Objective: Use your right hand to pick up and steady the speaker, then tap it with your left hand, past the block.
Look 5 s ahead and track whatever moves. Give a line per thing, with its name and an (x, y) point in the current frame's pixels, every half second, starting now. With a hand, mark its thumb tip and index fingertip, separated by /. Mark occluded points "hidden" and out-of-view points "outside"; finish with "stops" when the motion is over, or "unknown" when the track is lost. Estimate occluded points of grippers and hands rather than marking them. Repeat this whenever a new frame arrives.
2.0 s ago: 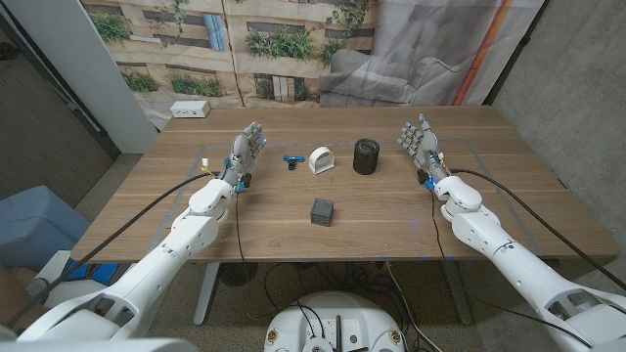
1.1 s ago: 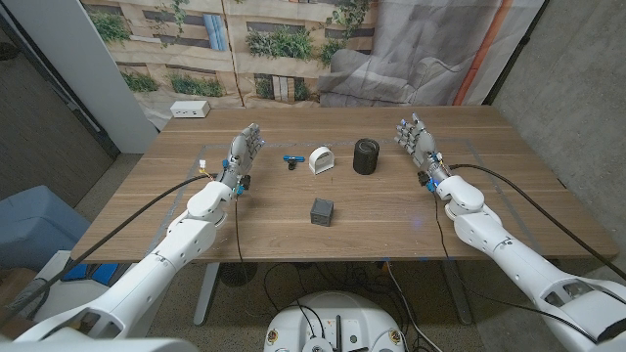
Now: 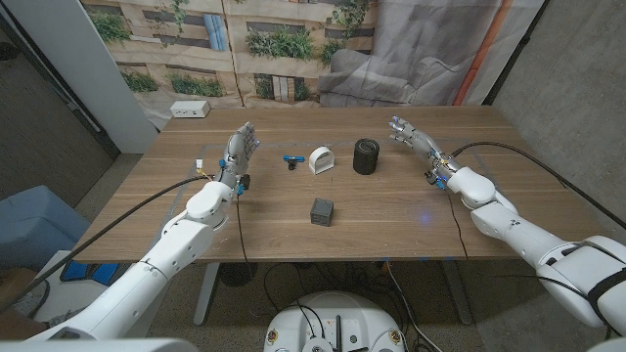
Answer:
left five-fingered robot hand: (241, 132)/(248, 122) (241, 135)/(248, 125) (244, 138)/(251, 128) (246, 138)/(254, 128) (247, 139)/(254, 130) (249, 141)/(256, 132) (250, 144)/(258, 135) (251, 145)/(258, 136) (251, 146)/(259, 138) stops
right five-fingered robot hand: (394, 124)/(394, 118) (388, 138)/(392, 122) (385, 147)/(389, 128) (383, 155)/(385, 131) (380, 161)/(381, 133) (376, 165)/(377, 135) (372, 168)/(373, 138) (368, 170)/(371, 140) (365, 171)/(370, 142) stops

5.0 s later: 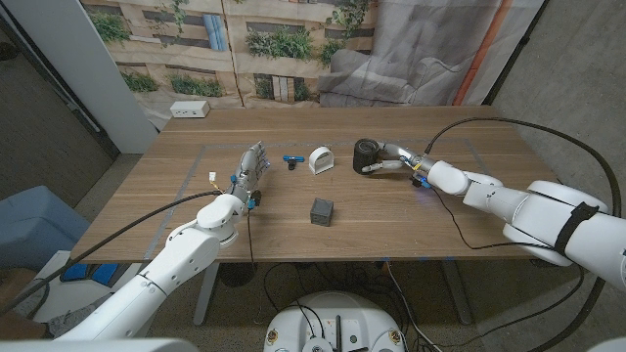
black cylindrical speaker: (366, 156) (365, 157) (364, 159) (363, 158) (366, 155) (372, 151) (371, 146) (368, 141) (366, 141) (365, 144) (363, 147)
left five-fingered robot hand: (253, 150)/(261, 142) (254, 150)/(262, 142) (254, 151)/(263, 143) (254, 152)/(263, 144) (254, 149)/(261, 142) (253, 145)/(260, 139) (257, 142)/(265, 136) (264, 138)/(271, 135) (272, 137)/(275, 134) (283, 136)/(278, 133) (293, 136)/(282, 132)
right five-fingered robot hand: (362, 170)/(368, 145) (361, 169)/(367, 146) (359, 169)/(366, 147) (358, 167)/(365, 148) (360, 164)/(367, 146) (366, 159)/(372, 143) (364, 153)/(370, 139) (360, 146)/(367, 134) (357, 144)/(365, 134) (355, 146)/(363, 137) (353, 148)/(361, 140)

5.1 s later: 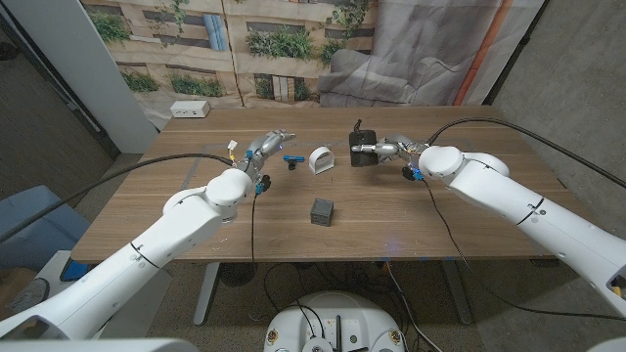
black cylindrical speaker: (363, 148) (360, 148) (358, 148) (356, 145) (353, 142) (352, 139) (351, 137) stops
left five-fingered robot hand: (295, 136)/(283, 132) (305, 134)/(290, 130) (315, 133)/(296, 127) (325, 131)/(307, 125) (335, 128)/(317, 124) (343, 127)/(323, 123) (348, 124)/(326, 120) (350, 123)/(327, 119) stops
right five-fingered robot hand: (352, 149)/(361, 141) (350, 148)/(359, 140) (347, 147)/(357, 140) (344, 144)/(355, 137) (342, 141)/(352, 134) (340, 138)/(351, 131) (339, 136)/(351, 129) stops

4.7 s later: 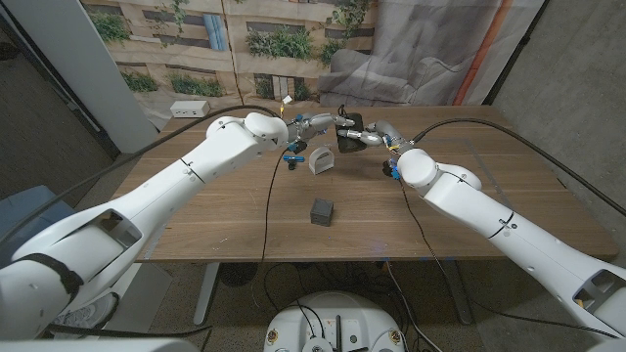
left five-fingered robot hand: (353, 123)/(331, 119) (352, 123)/(332, 118) (351, 123)/(334, 116) (351, 122)/(334, 116) (351, 122)/(334, 115) (350, 122)/(333, 114) (349, 121)/(333, 114) (349, 119)/(330, 109) (343, 112)/(324, 102) (333, 108)/(314, 99) (318, 109)/(299, 102)
right five-fingered robot hand: (338, 132)/(350, 126) (339, 132)/(351, 126) (340, 131)/(351, 126) (341, 130)/(351, 126) (341, 130)/(351, 126) (341, 130)/(351, 126) (341, 130)/(351, 126) (342, 130)/(352, 127) (345, 129)/(355, 126) (349, 126)/(358, 126) (353, 123)/(361, 126)

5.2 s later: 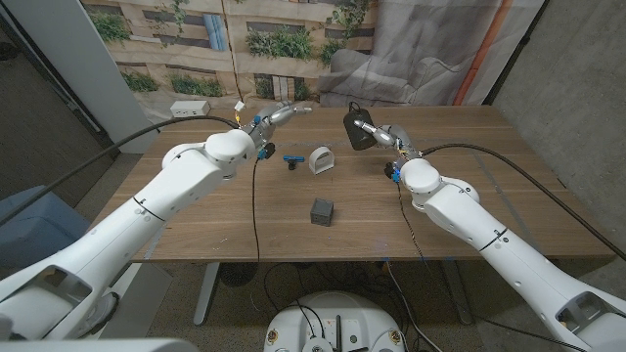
black cylindrical speaker: (361, 129) (364, 128) (367, 130) (370, 133) (374, 137) (377, 141) (379, 147) (381, 152) (381, 156) stops
left five-fingered robot hand: (311, 110)/(291, 105) (298, 114)/(279, 111) (286, 117)/(268, 116) (274, 117)/(261, 118) (262, 118)/(253, 124) (249, 119)/(246, 130) (245, 124)/(244, 136) (244, 129)/(244, 141) stops
right five-fingered robot hand: (355, 122)/(363, 125) (360, 121)/(366, 126) (363, 124)/(369, 128) (364, 127)/(372, 130) (365, 133)/(376, 132) (367, 140)/(379, 134) (367, 146)/(380, 139) (368, 151)/(383, 143) (369, 155)/(384, 146) stops

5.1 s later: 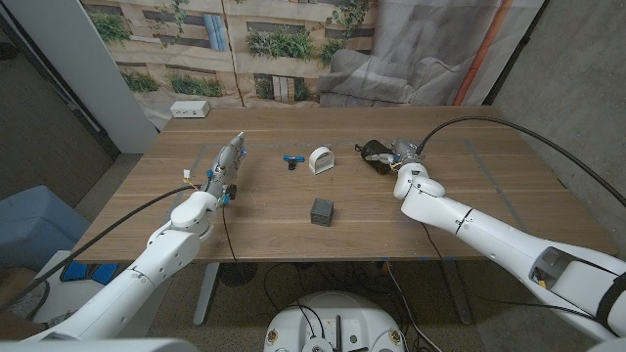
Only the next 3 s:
black cylindrical speaker: (378, 157) (377, 157) (377, 157) (373, 160) (366, 165) stops
right five-fingered robot hand: (366, 158)/(383, 147) (365, 158)/(384, 146) (365, 158)/(384, 145) (362, 158)/(384, 142) (358, 155)/(381, 140) (360, 145)/(382, 134) (363, 134)/(383, 128)

